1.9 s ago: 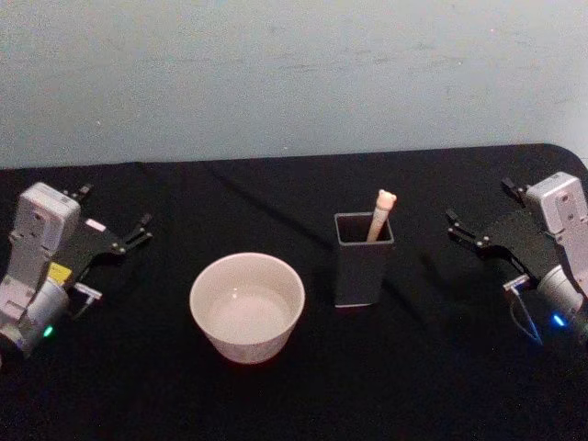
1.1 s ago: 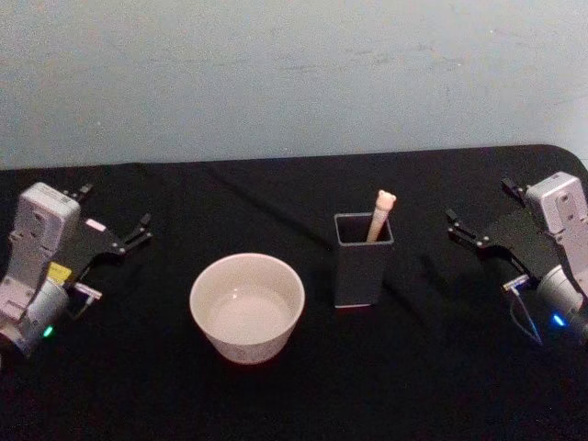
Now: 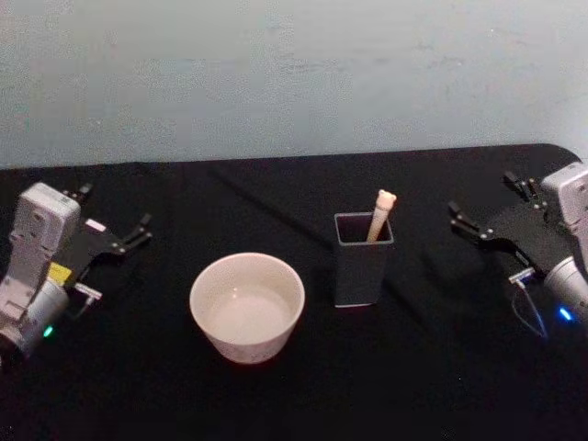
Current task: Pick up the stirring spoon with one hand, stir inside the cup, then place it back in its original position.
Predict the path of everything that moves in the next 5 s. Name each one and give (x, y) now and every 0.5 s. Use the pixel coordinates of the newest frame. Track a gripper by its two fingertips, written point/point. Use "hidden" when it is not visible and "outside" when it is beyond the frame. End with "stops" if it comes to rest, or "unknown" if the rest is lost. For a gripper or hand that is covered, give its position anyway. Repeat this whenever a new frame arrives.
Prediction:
robot's right gripper: (456, 205)/(509, 177) (440, 218)/(486, 188) (398, 236)/(439, 201) (372, 223)/(412, 190) (362, 213)/(402, 183) (361, 211)/(401, 183) (362, 211)/(401, 183) (362, 210)/(400, 184) (370, 203)/(391, 189) (377, 200)/(387, 193) (377, 200)/(387, 193)

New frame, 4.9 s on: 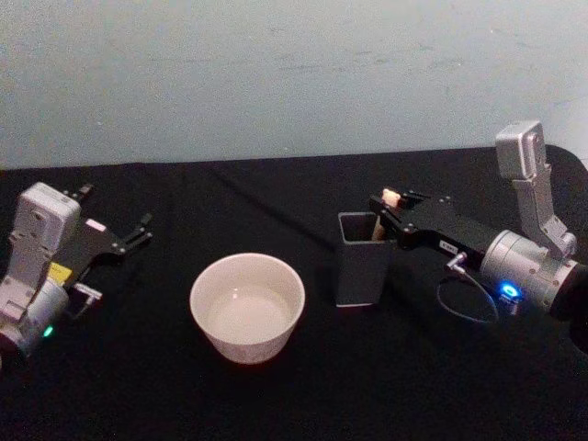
metal spoon with cream bear handle: (373, 243) (374, 233) (376, 212) (376, 176) (364, 153) (332, 165) (296, 209) (275, 250) (258, 277) (238, 284) (232, 267)
robot's right gripper: (377, 200)/(387, 193) (378, 194)/(387, 188) (384, 162)/(394, 156) (389, 124)/(399, 119) (386, 91)/(396, 86) (344, 106)/(353, 101) (300, 153)/(309, 146) (271, 204)/(279, 195) (254, 230)/(261, 220) (224, 251)/(231, 240) (215, 219)/(224, 209)

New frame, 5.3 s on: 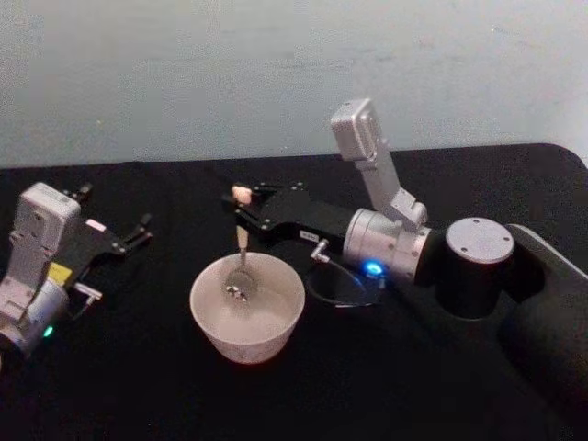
metal spoon with cream bear handle: (242, 245) (274, 260) (272, 279) (244, 288) (234, 270) (248, 250) (275, 264) (260, 289) (260, 284) (265, 272) (269, 267)
robot's right gripper: (231, 198)/(239, 189) (274, 207)/(282, 198) (271, 234)/(279, 224) (234, 247)/(241, 236) (217, 220)/(226, 211) (239, 197)/(247, 189) (272, 211)/(280, 204) (256, 246)/(264, 237) (225, 231)/(234, 223) (239, 212)/(247, 203) (264, 223)/(272, 215)

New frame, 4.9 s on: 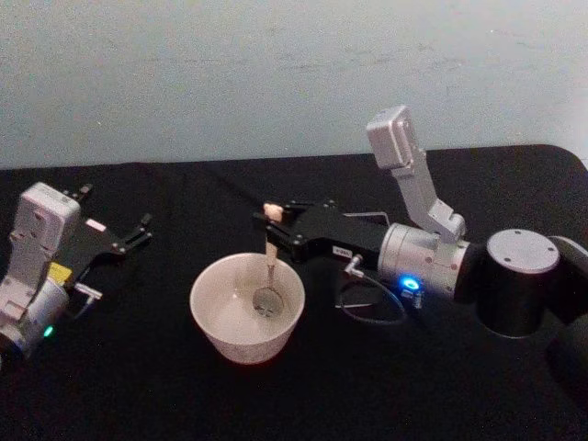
metal spoon with cream bear handle: (269, 262) (267, 287) (243, 281) (255, 257) (273, 247) (292, 211) (325, 173) (357, 159) (376, 171) (376, 197) (367, 226)
robot's right gripper: (260, 216)/(268, 208) (257, 242)/(265, 233) (232, 235)/(240, 226) (248, 208)/(257, 201) (267, 201)/(276, 195) (290, 152)/(300, 148) (331, 107)/(341, 105) (372, 98)/(382, 97) (397, 106)/(406, 105) (385, 146)/(395, 143) (373, 174)/(382, 171)

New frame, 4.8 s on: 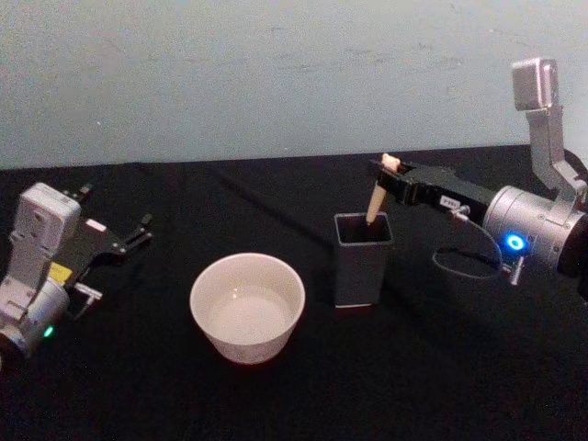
metal spoon with cream bear handle: (369, 220) (363, 233) (363, 240) (364, 243) stops
robot's right gripper: (376, 167)/(385, 164) (370, 183)/(379, 180) (368, 195)/(378, 192) (371, 199)/(380, 195) (371, 200)/(381, 197) (371, 200)/(381, 196) (363, 201)/(385, 193) (356, 199)/(395, 185) (394, 124)/(446, 112) (423, 182)/(478, 167) (422, 216)/(474, 200)

